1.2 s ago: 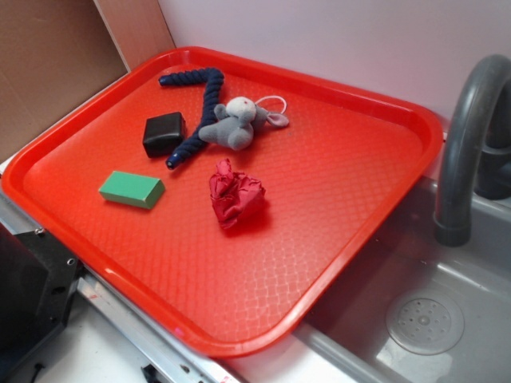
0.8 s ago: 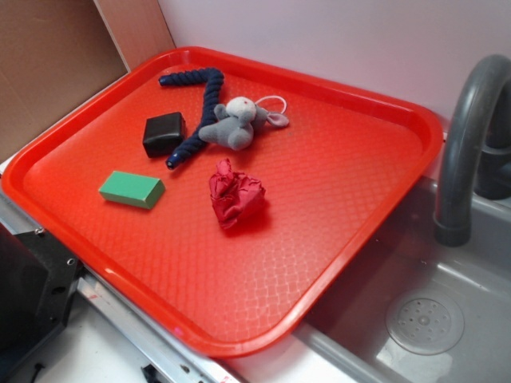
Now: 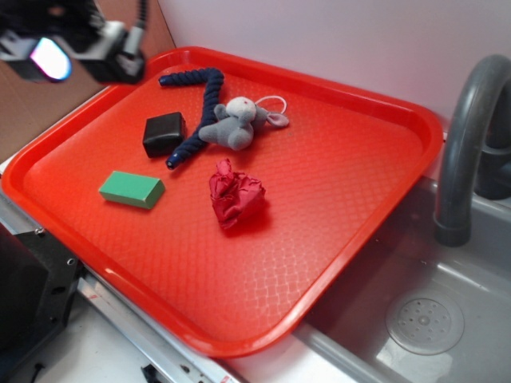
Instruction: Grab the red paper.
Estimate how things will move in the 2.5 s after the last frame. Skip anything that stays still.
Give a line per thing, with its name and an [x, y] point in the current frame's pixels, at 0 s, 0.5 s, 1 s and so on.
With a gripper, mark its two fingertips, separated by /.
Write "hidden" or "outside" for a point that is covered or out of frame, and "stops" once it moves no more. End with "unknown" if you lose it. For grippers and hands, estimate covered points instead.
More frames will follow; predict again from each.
crumpled red paper: [236, 195] [234, 194] [232, 194] [230, 193] [194, 166] [158, 140]
robot's right gripper: [93, 91]/[153, 94] [180, 152]/[237, 165] [213, 199]/[263, 219] [226, 210]/[273, 227] [224, 211]/[255, 222] [151, 135]/[177, 140]

